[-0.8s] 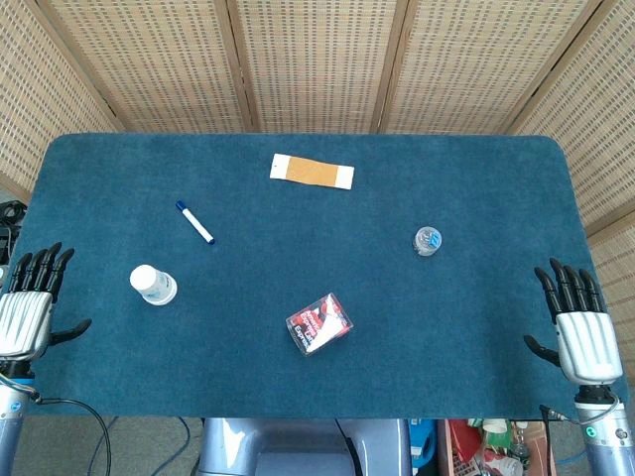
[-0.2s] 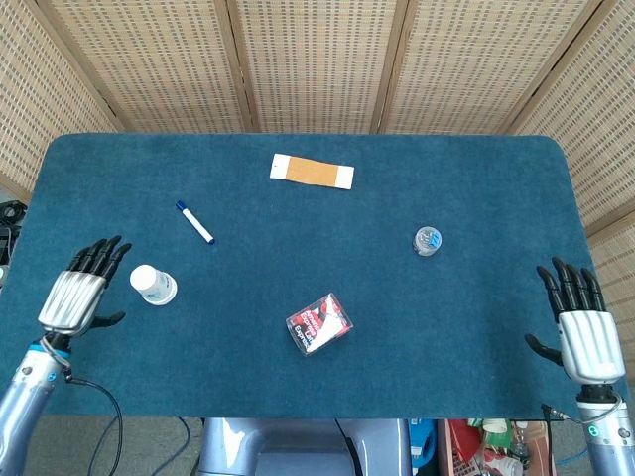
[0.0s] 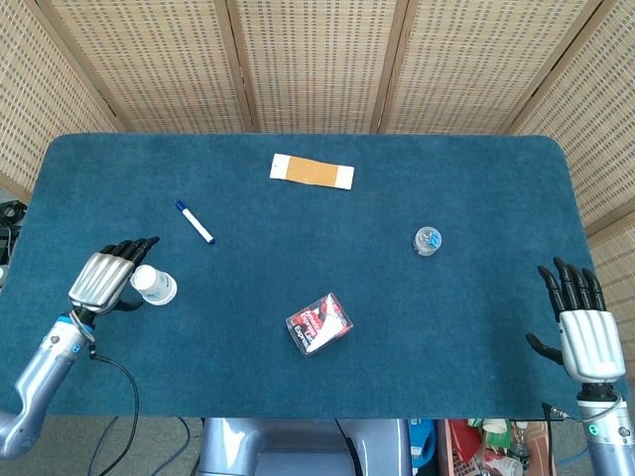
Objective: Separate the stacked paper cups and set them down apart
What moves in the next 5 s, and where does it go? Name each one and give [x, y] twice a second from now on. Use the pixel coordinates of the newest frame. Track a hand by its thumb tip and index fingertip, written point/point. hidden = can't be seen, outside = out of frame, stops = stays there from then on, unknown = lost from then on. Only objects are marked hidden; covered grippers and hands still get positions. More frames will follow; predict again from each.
white paper cup: [153, 285] [155, 282] [157, 274] [220, 258] [330, 273] [351, 274] [356, 275] [355, 276] [356, 277] [356, 279] [350, 274]
white paper cup: [155, 286] [157, 283] [161, 275] [225, 259] [335, 275] [356, 276] [361, 277] stops
left robot hand: [143, 301]/[158, 239] [154, 294]/[161, 256] [158, 287]/[157, 255] [213, 267]/[209, 234] [321, 278]/[323, 247] [343, 279]/[344, 248] [349, 280]/[351, 249] [349, 281]/[351, 251] [350, 282]/[351, 252] [351, 284]/[352, 254] [345, 279]/[347, 250]
right robot hand: [527, 335]/[539, 267] [536, 334]/[552, 265] [530, 335]/[543, 266] [487, 312]/[473, 265] [434, 292]/[409, 262] [385, 266]/[372, 235] [361, 271]/[343, 238] [355, 274]/[335, 243] [355, 278]/[331, 246] [355, 280]/[329, 248] [360, 281]/[331, 249]

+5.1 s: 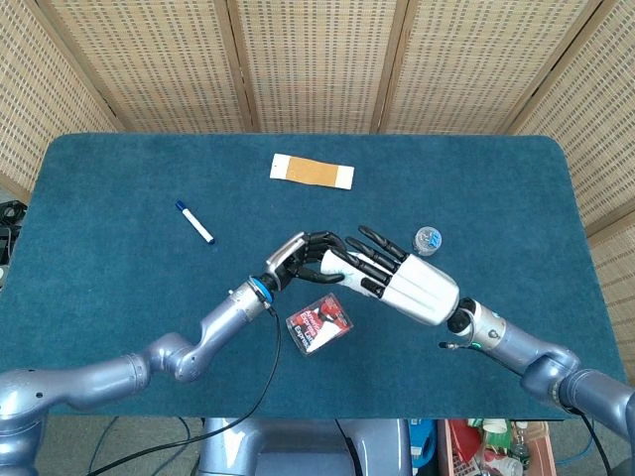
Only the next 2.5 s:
white paper cup: [348, 272] [282, 238] [204, 252] [165, 265] [170, 270] [169, 270]
white paper cup: [365, 280] [406, 283] [435, 278] [444, 279] [432, 294] [430, 301]
left robot hand: [343, 277]/[345, 248] [278, 246]/[276, 217] [202, 261]/[202, 232] [157, 276]/[162, 228] [155, 281]/[158, 210] [125, 294]/[114, 220]
right robot hand: [362, 282]/[331, 249] [410, 276]/[381, 243] [417, 277]/[385, 253] [413, 282]/[380, 261] [403, 281]/[369, 257] [454, 298]/[437, 252]

